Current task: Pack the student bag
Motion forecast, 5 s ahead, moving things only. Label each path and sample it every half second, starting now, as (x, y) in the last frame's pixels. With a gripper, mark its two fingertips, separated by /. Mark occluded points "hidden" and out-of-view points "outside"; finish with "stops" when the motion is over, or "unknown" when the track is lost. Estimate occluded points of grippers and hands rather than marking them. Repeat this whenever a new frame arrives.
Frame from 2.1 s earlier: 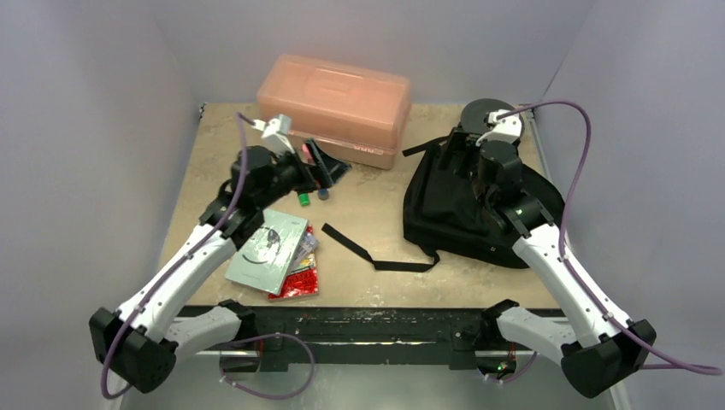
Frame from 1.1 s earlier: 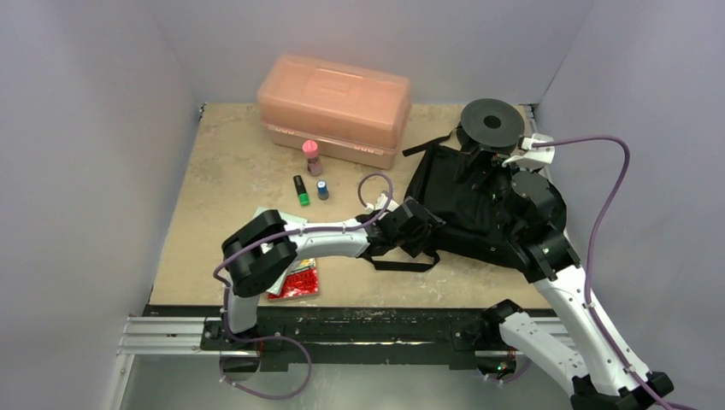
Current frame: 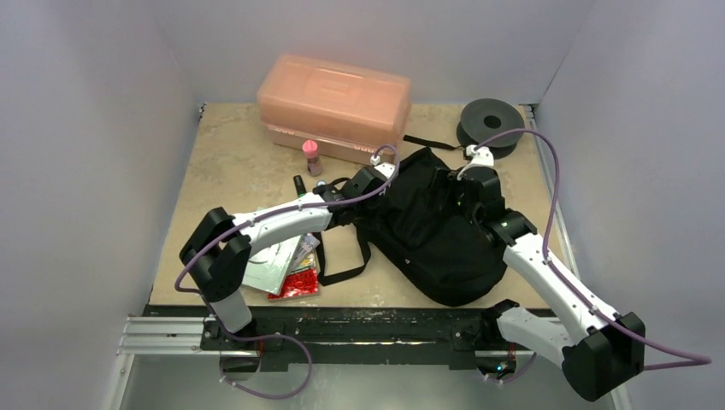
robot's left gripper: (378, 220)/(378, 220) (376, 211)/(376, 211) (365, 216)/(387, 219) (377, 227)/(392, 227) (380, 229)/(394, 228) (384, 230)/(395, 229) (392, 230)/(392, 230) (392, 231)/(392, 231) (394, 228)/(394, 228) (393, 232)/(393, 232) (377, 212)/(392, 214)
robot's right gripper: (425, 192)/(455, 195) (385, 255)/(406, 251) (423, 199)/(446, 205) (460, 189)/(474, 198) (467, 191)/(478, 199) (469, 195)/(469, 195) (428, 201)/(428, 201) (382, 226)/(382, 226) (420, 197)/(432, 199) (425, 243)/(428, 244) (429, 212)/(438, 214)

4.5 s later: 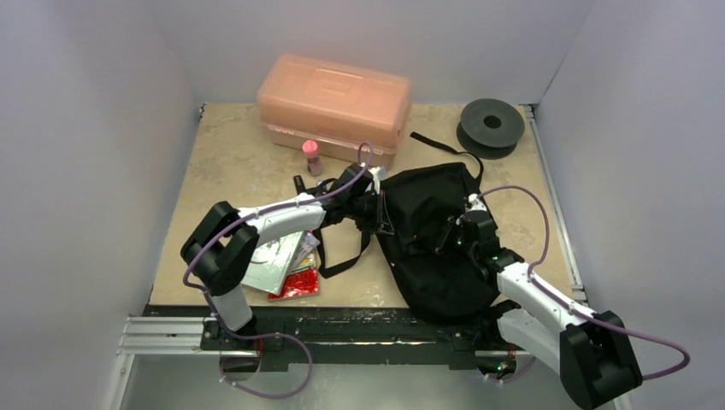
small blue glue stick: hidden hidden (323, 190) (323, 190) hidden hidden hidden (462, 205) (495, 206) (502, 208) (501, 210)
robot's left gripper: (393, 232)/(393, 232) (373, 208)/(390, 211) (293, 195)/(320, 192) (254, 193)/(285, 190) (268, 195)/(299, 196) (272, 196)/(303, 197) (310, 200)/(338, 205) (400, 200)/(423, 217) (426, 200)/(439, 222) (422, 205)/(435, 230) (425, 218)/(425, 218)
robot's right gripper: (426, 242)/(428, 244) (428, 209)/(439, 211) (365, 186)/(391, 179) (310, 188)/(334, 176) (315, 191)/(334, 182) (319, 186)/(325, 183) (396, 160)/(405, 159) (465, 199)/(474, 202) (506, 203)/(514, 208) stops

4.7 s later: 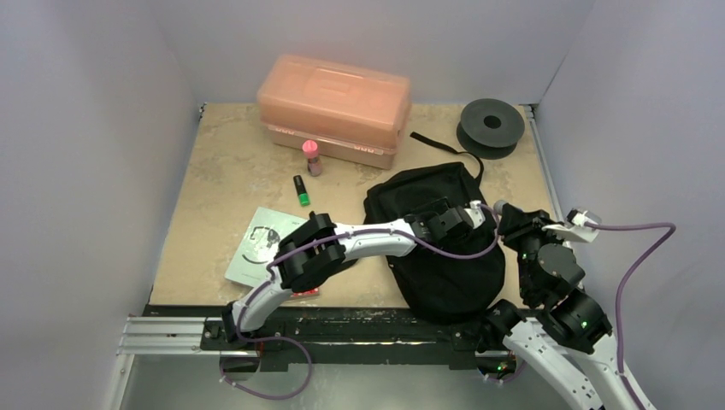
black backpack: (437, 240) (432, 239) (429, 239) (428, 239) (427, 239) (424, 240) (419, 239) (415, 236) stops
small blue glue stick: (502, 208) (501, 211) (464, 216) hidden hidden hidden hidden hidden (411, 220) hidden hidden
robot's left gripper: (423, 210)/(432, 227) (422, 212)/(422, 212) (420, 211)/(420, 211) (430, 213)/(430, 213) (436, 214)/(436, 214) (421, 214)/(431, 217) (371, 187)/(384, 189) (367, 200)/(380, 202) (370, 200)/(382, 201) (373, 203)/(385, 204) (364, 195)/(379, 196)
robot's right gripper: (508, 204)/(515, 209) (503, 207)/(510, 213) (467, 208)/(475, 212) (429, 218)/(436, 221) (421, 219)/(425, 222) (420, 216)/(423, 221) (406, 216)/(410, 219) (397, 216)/(413, 221) (415, 219)/(424, 221) (404, 215)/(405, 215) (415, 217)/(417, 217)

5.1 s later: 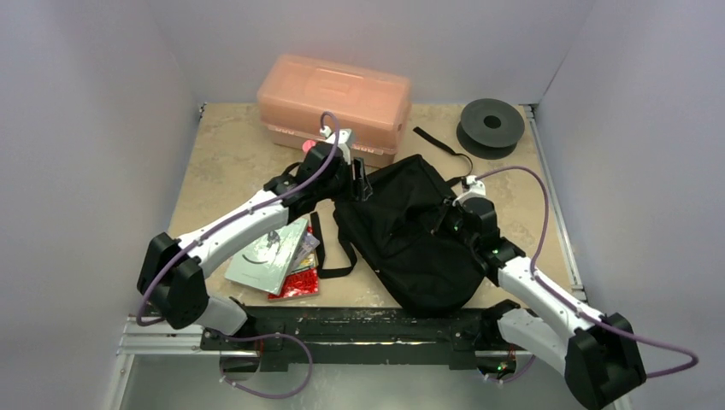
green and black highlighter: hidden (301, 190) (301, 190) (307, 190) (334, 190) hidden hidden hidden hidden (438, 204) (429, 219)
robot's left gripper: (354, 189)/(370, 190) (294, 186)/(316, 176) (298, 198)/(310, 192) (302, 199)/(307, 197) (323, 192)/(329, 189) (370, 210)/(375, 214) (373, 214)/(377, 219) (374, 220)/(378, 226) (374, 227)/(378, 234) (353, 199)/(369, 213) (326, 181)/(350, 190)
robot's right gripper: (421, 216)/(424, 217) (425, 210)/(430, 210) (426, 209)/(431, 210) (426, 210)/(431, 210) (428, 203)/(435, 204) (390, 185)/(404, 185) (387, 207)/(399, 206) (387, 215)/(395, 213) (390, 220)/(391, 220) (423, 211)/(424, 211) (442, 229)/(443, 229)

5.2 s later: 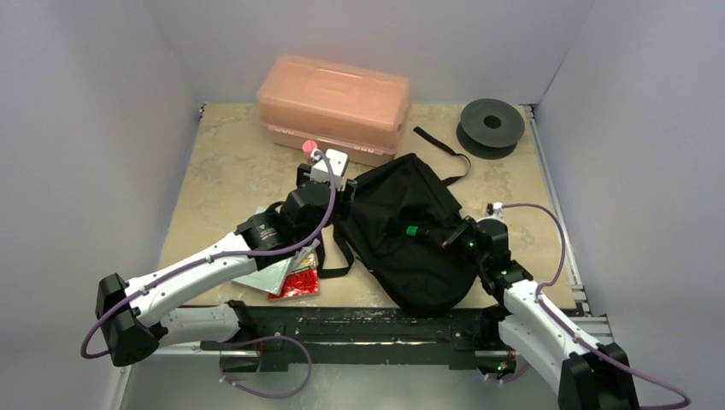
robot's left gripper: (323, 183)/(349, 191) (324, 185)/(350, 193) (325, 189)/(350, 198) (327, 190)/(352, 198) (327, 190)/(352, 198) (331, 191)/(356, 200) (331, 192)/(356, 200) (334, 192)/(359, 200) (339, 189)/(364, 198) (340, 189)/(365, 197) (308, 178)/(335, 173)
robot's right gripper: (431, 233)/(432, 234) (427, 217)/(428, 218) (411, 214)/(411, 215) (394, 211)/(395, 213) (394, 214)/(404, 222) (410, 219)/(412, 220) (404, 221)/(405, 222) (399, 209)/(400, 209) (406, 218)/(407, 219) (394, 212)/(395, 213) (407, 214)/(410, 215)

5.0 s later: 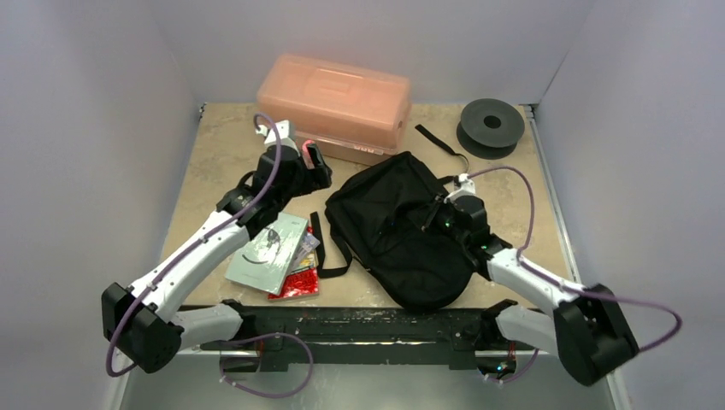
pink-capped tube: (312, 157) (312, 157) (307, 165) (301, 174) (303, 177) (312, 182) (324, 183) (332, 163) (381, 213) (382, 222) (387, 235)
robot's left gripper: (303, 177)/(330, 171) (294, 149)/(318, 140) (303, 142)/(324, 141) (307, 152)/(328, 152) (275, 161)/(300, 152) (300, 190)/(320, 179) (314, 197)/(328, 194) (322, 168)/(335, 167) (365, 215)/(375, 227) (366, 222)/(375, 236) (369, 231)/(377, 245)
robot's right gripper: (409, 213)/(413, 214) (418, 210)/(426, 212) (419, 213)/(427, 214) (419, 213)/(427, 214) (418, 215)/(425, 216) (417, 214)/(425, 215) (417, 215)/(424, 216) (404, 202)/(417, 205) (384, 200)/(394, 203) (386, 228)/(391, 230) (387, 230)/(390, 231)

